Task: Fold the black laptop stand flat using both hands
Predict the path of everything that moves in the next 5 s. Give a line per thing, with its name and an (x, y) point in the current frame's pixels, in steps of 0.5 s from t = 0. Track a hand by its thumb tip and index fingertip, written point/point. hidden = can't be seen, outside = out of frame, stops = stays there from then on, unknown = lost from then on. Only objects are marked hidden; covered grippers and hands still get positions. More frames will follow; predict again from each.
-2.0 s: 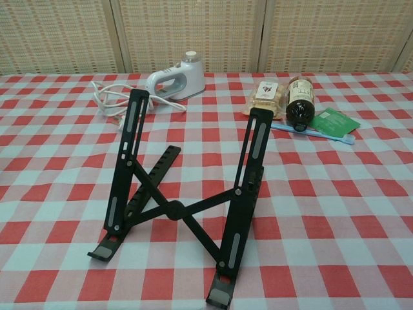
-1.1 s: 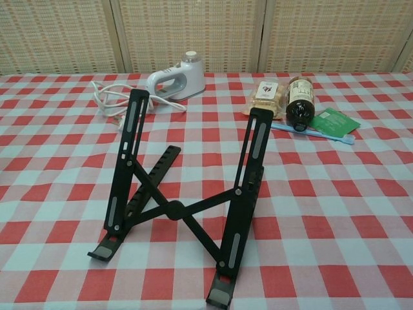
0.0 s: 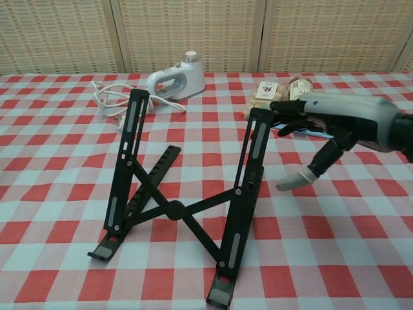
black laptop stand: (184, 197) (165, 186) (154, 177) (154, 178) (152, 179) (147, 181) (138, 190) (126, 206) stops
left robot hand: outside outside outside (19, 23)/(69, 59) (48, 44)/(97, 90) (57, 52)/(106, 110) (13, 58)/(84, 126) (0, 113)/(64, 167) (0, 113)/(60, 165) (0, 115)/(65, 165) (0, 117)/(64, 161)
right robot hand: (277, 187)/(246, 116) (235, 164)/(209, 102) (226, 144)/(204, 89) (237, 125)/(218, 77) (233, 129)/(215, 84) (212, 144)/(192, 97) (229, 156)/(190, 96) (245, 169)/(194, 99) (211, 212)/(168, 134) (213, 238)/(176, 161) (211, 240)/(179, 169)

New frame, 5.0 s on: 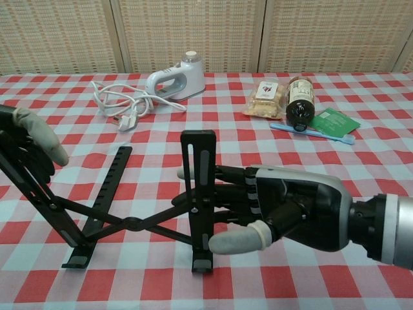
left robot hand: (0, 115)/(65, 162) (0, 141)/(59, 140) (21, 190)/(68, 157) (58, 229)/(87, 194) (66, 235)/(80, 213) (68, 230)/(77, 215) (73, 226)/(80, 216) (73, 225)/(81, 216) (67, 224)/(75, 214) stops
right robot hand: (210, 244)/(178, 173) (226, 188)/(187, 115) (246, 131)/(204, 63) (261, 111)/(219, 48) (269, 112)/(228, 52) (273, 114)/(234, 54) (277, 116)/(237, 55) (280, 125)/(238, 61) (281, 127)/(239, 64) (279, 156)/(238, 96) (263, 212)/(230, 163)

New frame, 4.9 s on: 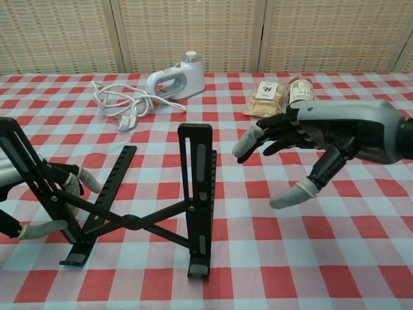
black laptop stand: (125, 205) (124, 205) (123, 206) (124, 209) (125, 210) (137, 193) (152, 203) (155, 207) stops
left robot hand: (66, 224)/(74, 214) (65, 225)/(73, 215) (65, 224)/(72, 215) (66, 225)/(73, 216) (58, 219)/(93, 163) (23, 189)/(71, 122) (25, 155)/(68, 93) (65, 153)/(109, 101) (89, 165)/(134, 117) (102, 174)/(147, 128) (107, 177)/(150, 130)
right robot hand: (271, 203)/(234, 154) (229, 249)/(213, 199) (218, 255)/(208, 213) (215, 253)/(209, 218) (201, 233)/(188, 155) (199, 181)/(194, 103) (220, 98)/(215, 19) (231, 159)/(176, 63) (236, 199)/(164, 117) (236, 217)/(163, 152) (228, 222)/(157, 165)

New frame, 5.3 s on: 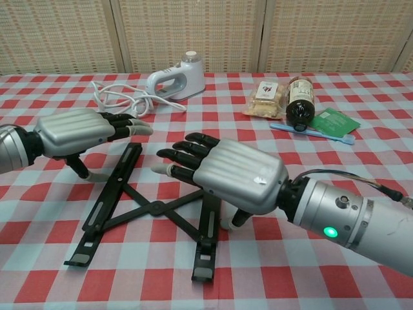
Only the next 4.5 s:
black laptop stand: (158, 208) (158, 204) (156, 200) (159, 203) (162, 205) (162, 205) (164, 205) (170, 202) (171, 199) (168, 198)
left robot hand: (110, 178)/(152, 131) (113, 181)/(154, 132) (119, 183)/(157, 130) (114, 175)/(149, 119) (90, 158)/(124, 101) (65, 145)/(97, 86) (53, 142)/(82, 83) (48, 143)/(77, 83) (41, 137)/(67, 76) (26, 127)/(48, 63)
right robot hand: (221, 223)/(152, 168) (214, 216)/(142, 158) (196, 204)/(127, 140) (190, 199)/(120, 131) (203, 212)/(120, 161) (212, 225)/(118, 200) (208, 227)/(121, 216) (201, 227)/(136, 219) (212, 205)/(152, 181) (233, 178)/(154, 132)

